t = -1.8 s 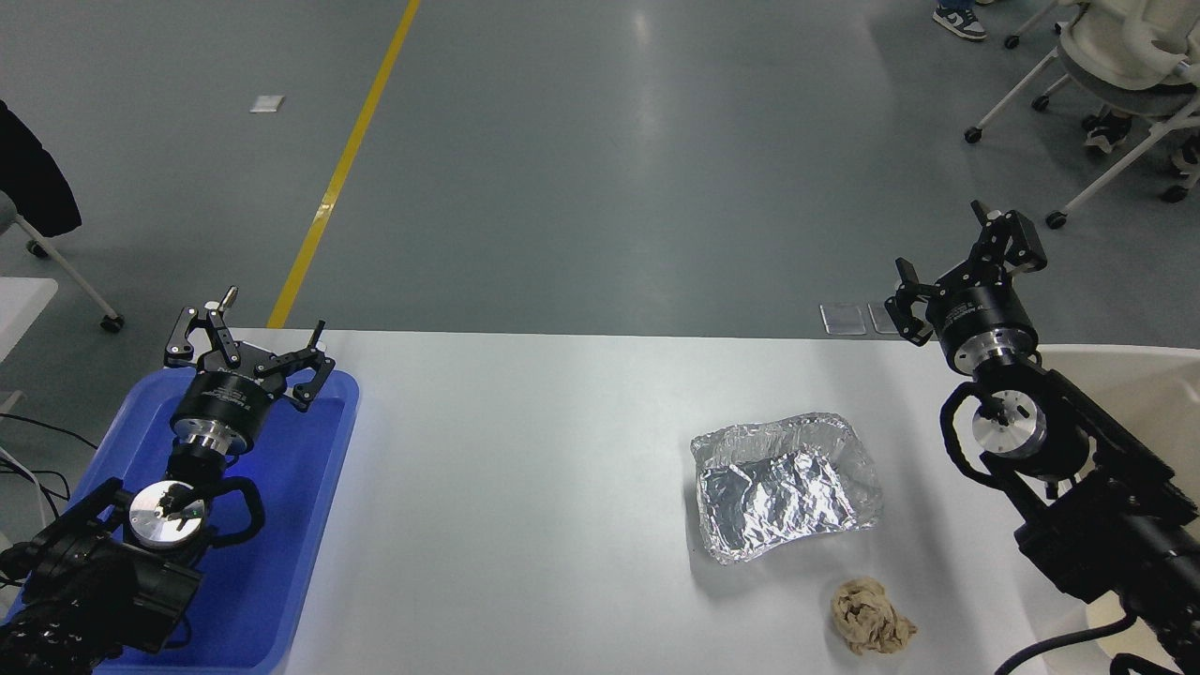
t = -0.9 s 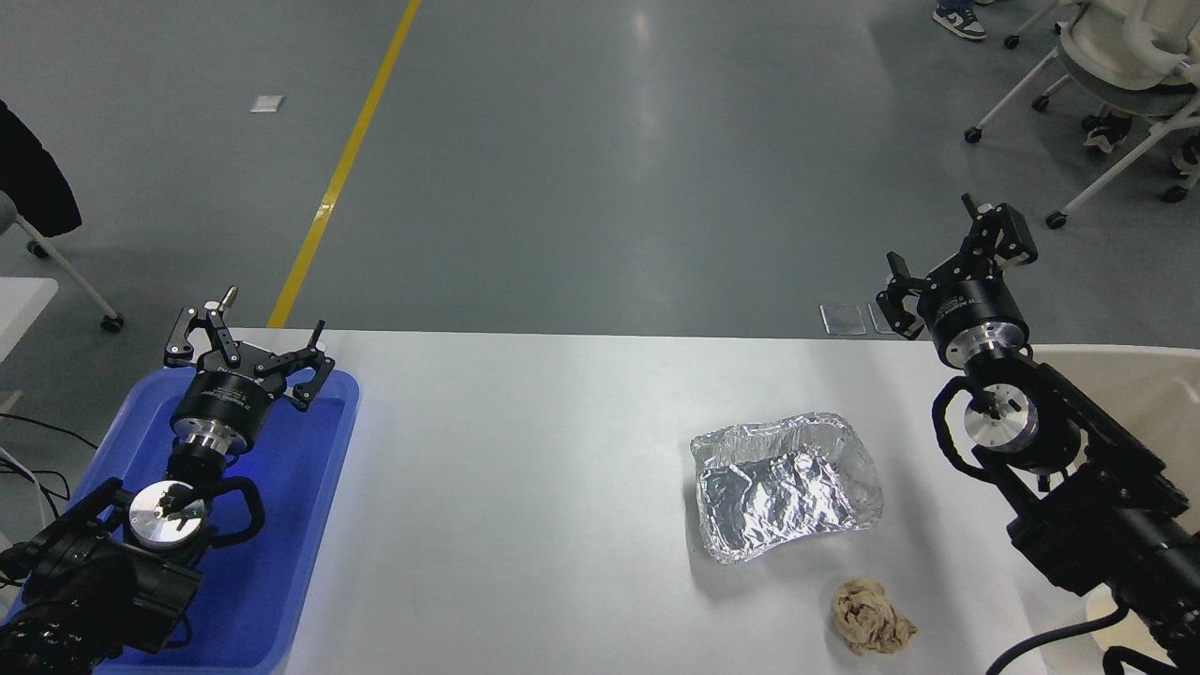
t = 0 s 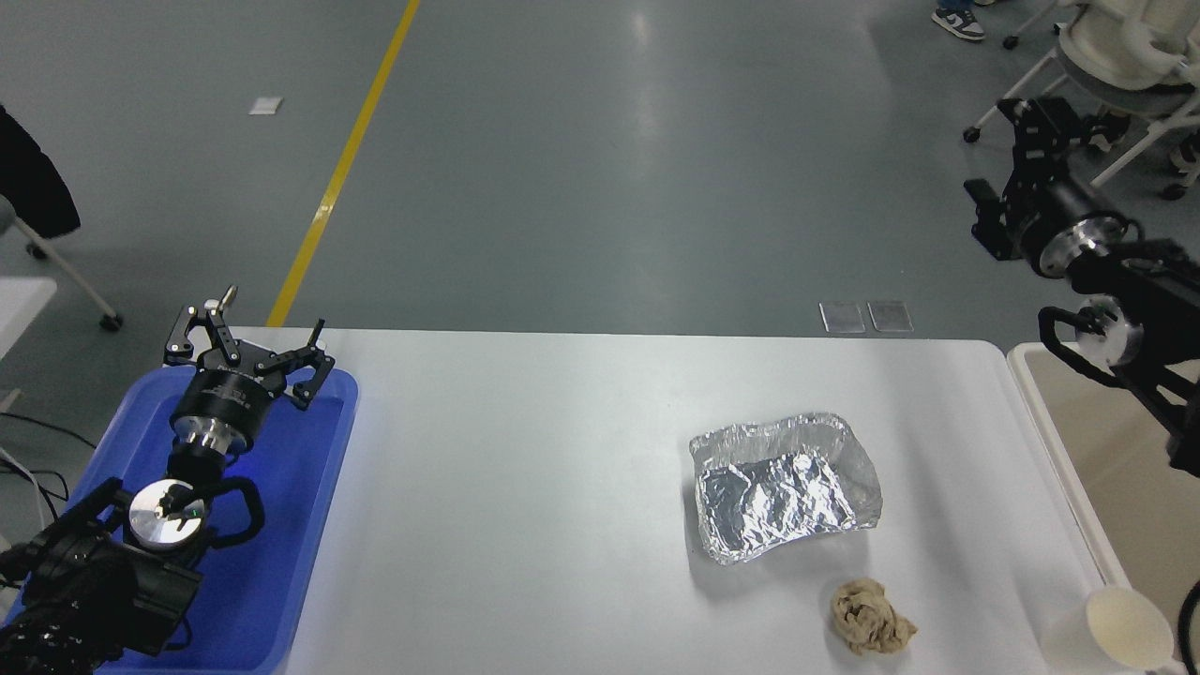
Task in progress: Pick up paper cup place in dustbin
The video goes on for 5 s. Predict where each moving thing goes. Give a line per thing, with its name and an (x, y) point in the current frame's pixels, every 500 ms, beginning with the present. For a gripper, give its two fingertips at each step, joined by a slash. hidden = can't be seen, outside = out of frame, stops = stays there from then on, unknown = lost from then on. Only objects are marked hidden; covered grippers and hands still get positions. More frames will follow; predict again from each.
white paper cup: (1108, 632) (1108, 632) (1108, 632) (1108, 632) (1108, 632) (1108, 632) (1108, 632) (1111, 632) (1121, 632) (1099, 532) (1101, 360)
robot's right gripper: (997, 98)/(966, 175) (937, 152)/(995, 204) (965, 254)/(1065, 261) (1089, 381)/outside (1183, 525)/outside (1175, 594)/outside (1145, 635)/outside (1158, 652)/outside (1166, 650)/(1166, 650) (1139, 558)/(1139, 558) (1138, 383)/(1138, 383)

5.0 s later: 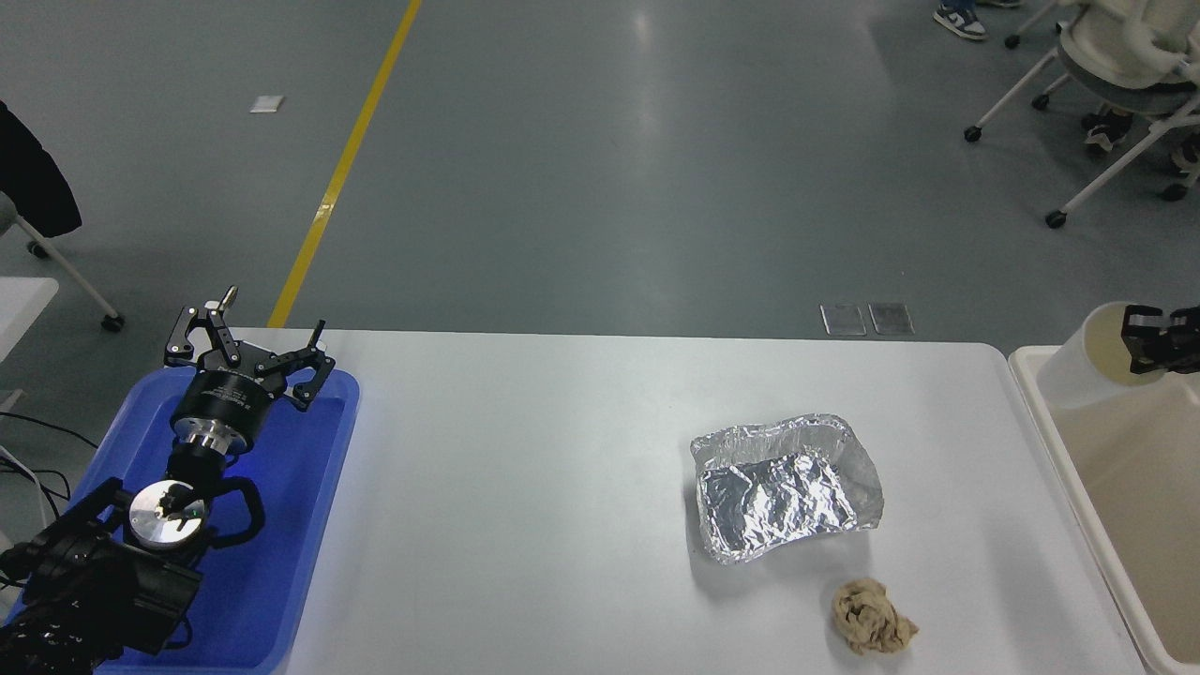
white paper cup: (1101, 356) (1154, 315) (1196, 281) hidden hidden (1191, 471) hidden hidden hidden hidden hidden
robot's right gripper: (1138, 380)/(1138, 380) (1169, 292)/(1169, 292) outside outside outside outside (1197, 467)/outside (1148, 382)/outside (1017, 238)/(1027, 309) (1009, 129)/(970, 201) (1019, 123)/(981, 194)

